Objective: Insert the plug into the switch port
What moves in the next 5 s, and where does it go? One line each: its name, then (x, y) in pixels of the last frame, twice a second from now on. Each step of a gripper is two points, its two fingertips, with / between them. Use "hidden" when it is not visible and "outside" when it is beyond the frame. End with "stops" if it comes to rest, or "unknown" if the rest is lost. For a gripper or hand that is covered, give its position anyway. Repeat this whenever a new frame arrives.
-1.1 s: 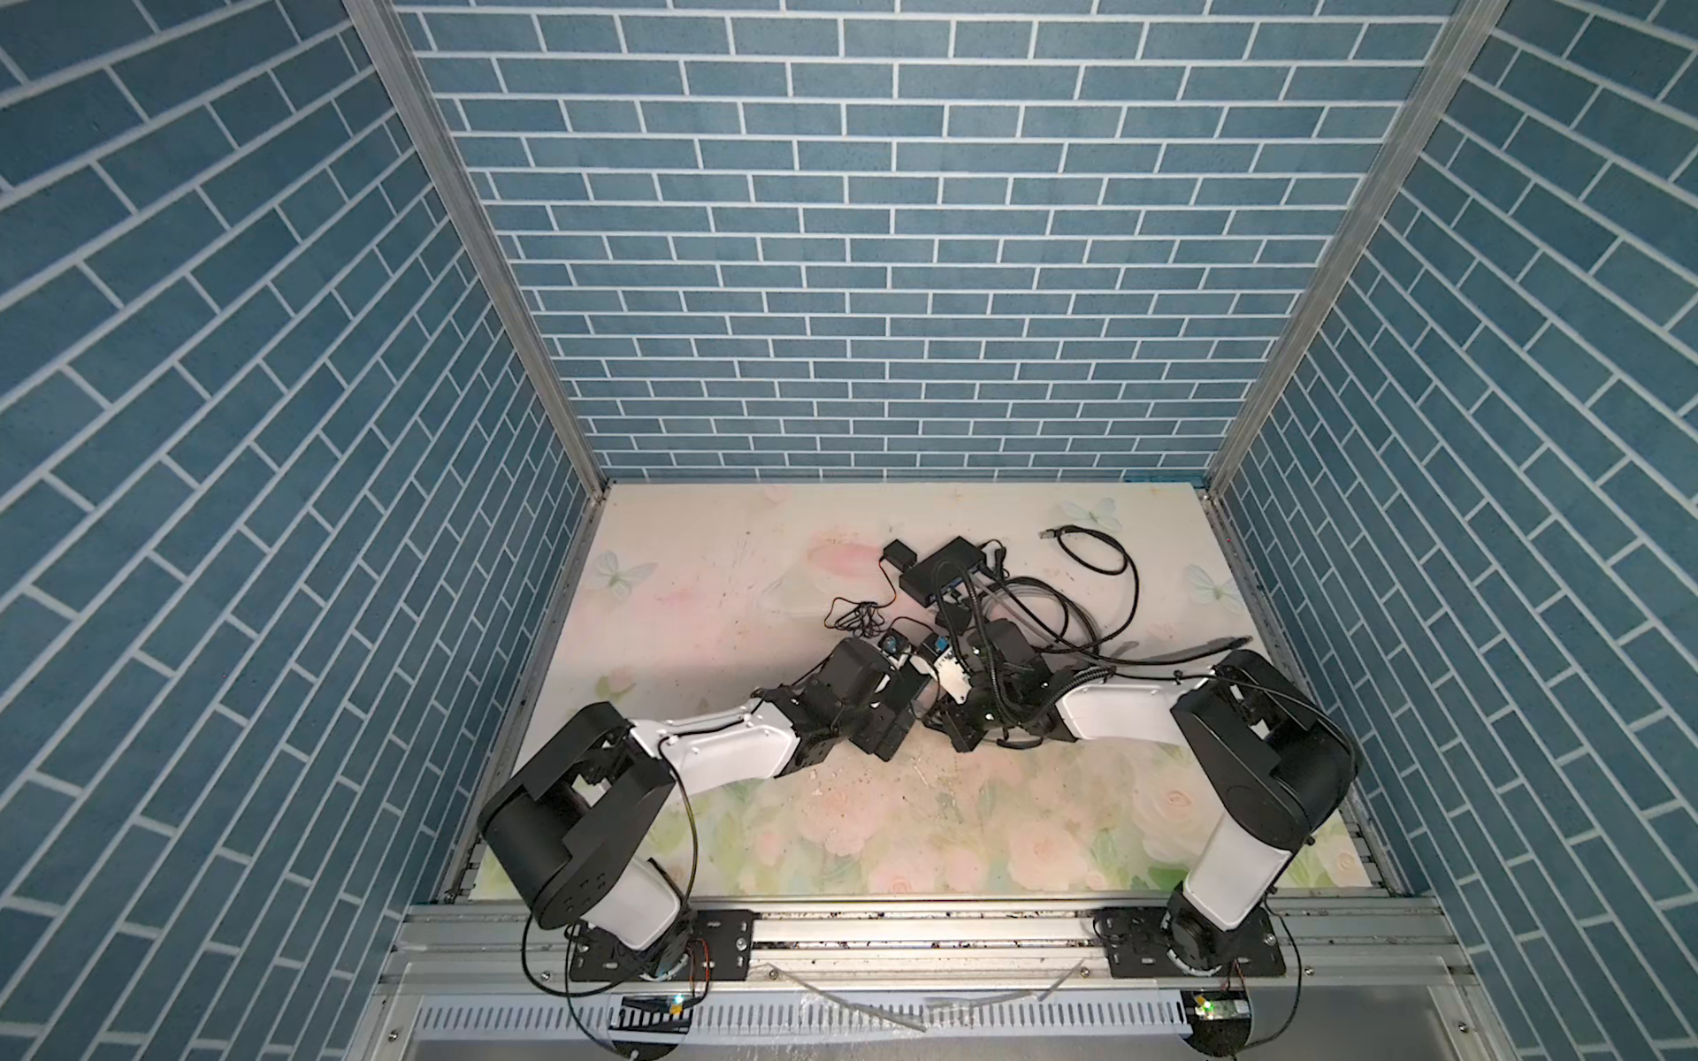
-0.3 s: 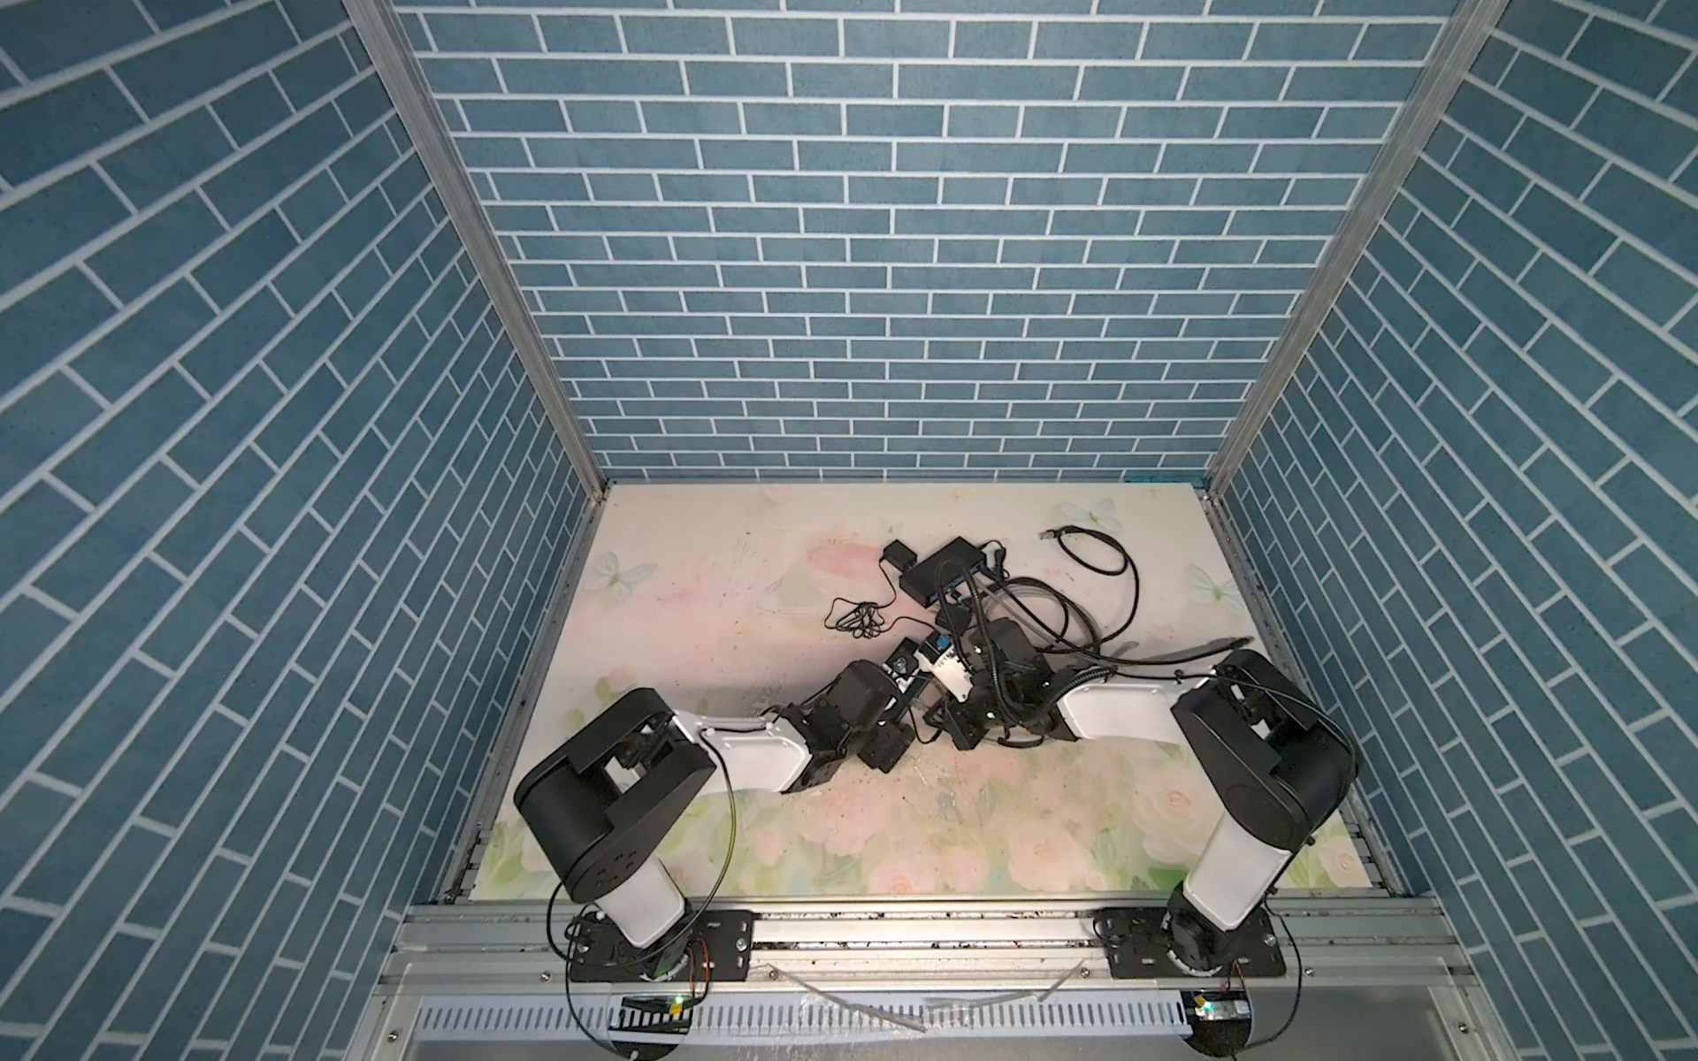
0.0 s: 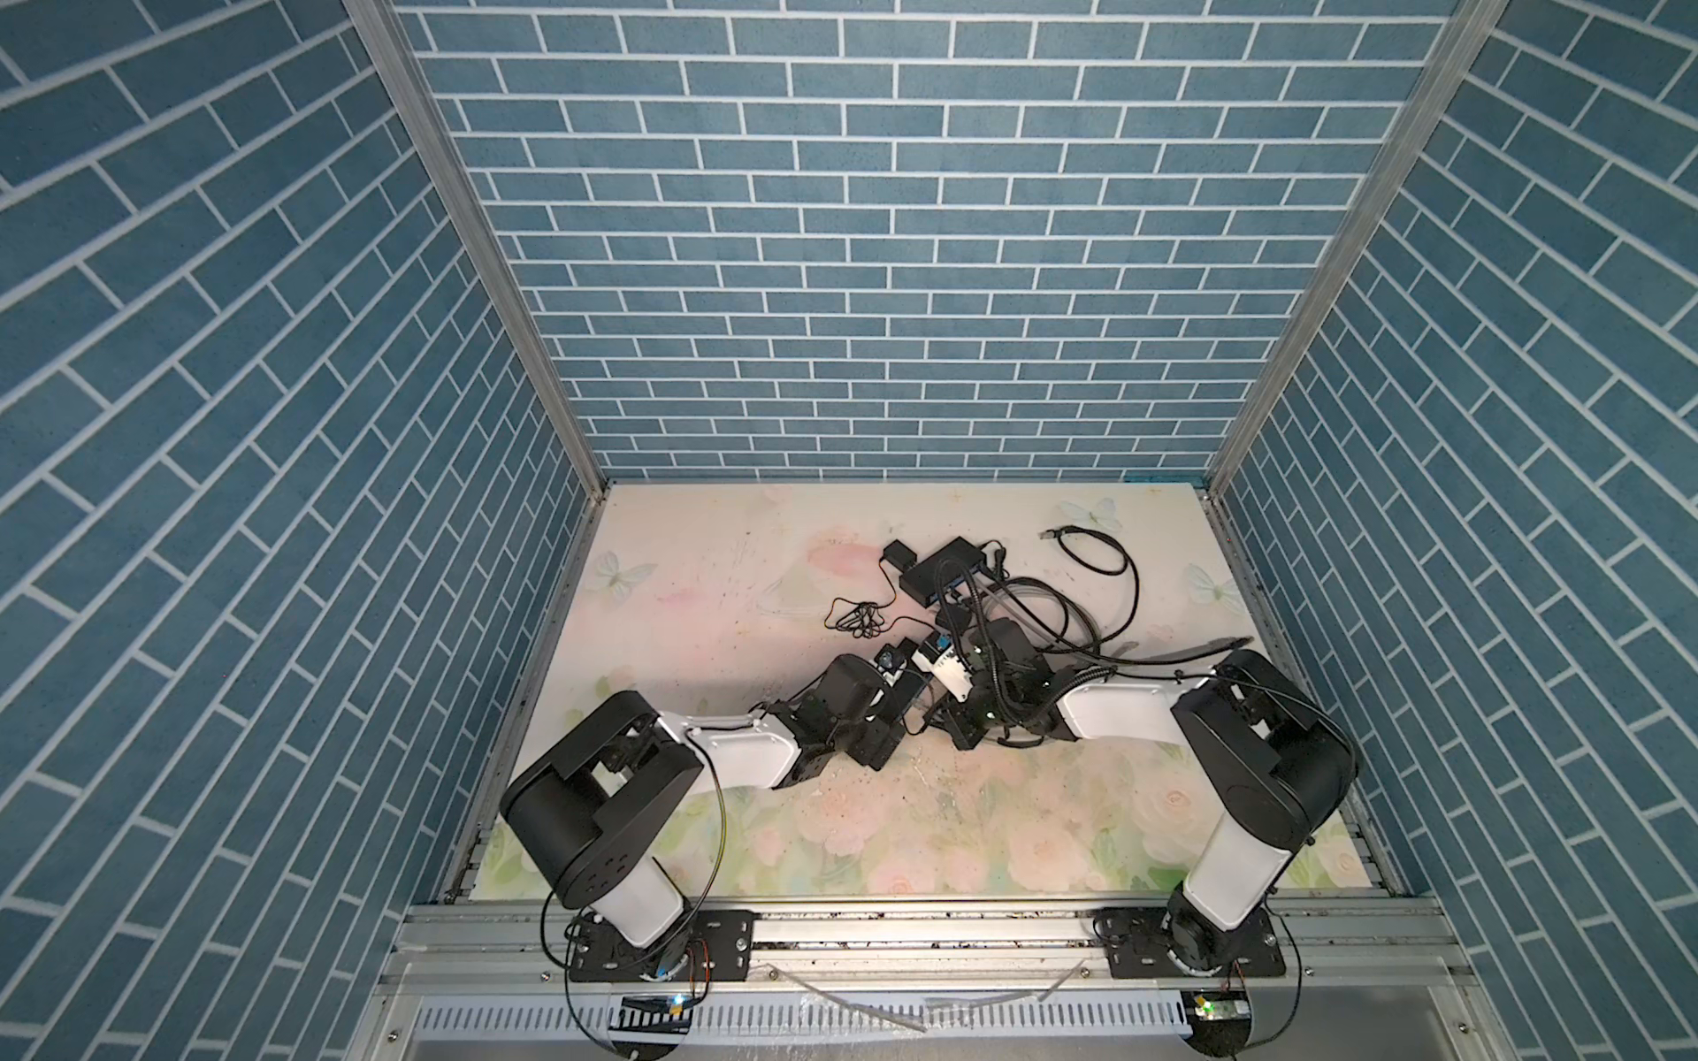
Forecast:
robot's left gripper: (850, 692)/(896, 728) (861, 700)/(894, 726) (868, 702)/(902, 727) (872, 705)/(907, 732) (877, 704)/(912, 734) (885, 705)/(919, 736) (882, 703)/(916, 734) (869, 707)/(905, 734) (851, 715)/(904, 751) (838, 671)/(895, 703) (695, 614)/(765, 621)
robot's right gripper: (928, 719)/(928, 718) (928, 718)/(929, 718) (933, 720)/(933, 719) (938, 723)/(939, 722) (939, 725)/(940, 724) (942, 726)/(943, 725) (941, 723)/(942, 722) (922, 713)/(932, 702) (947, 661)/(962, 648) (1044, 604)/(1066, 596) (1117, 641)/(1141, 640)

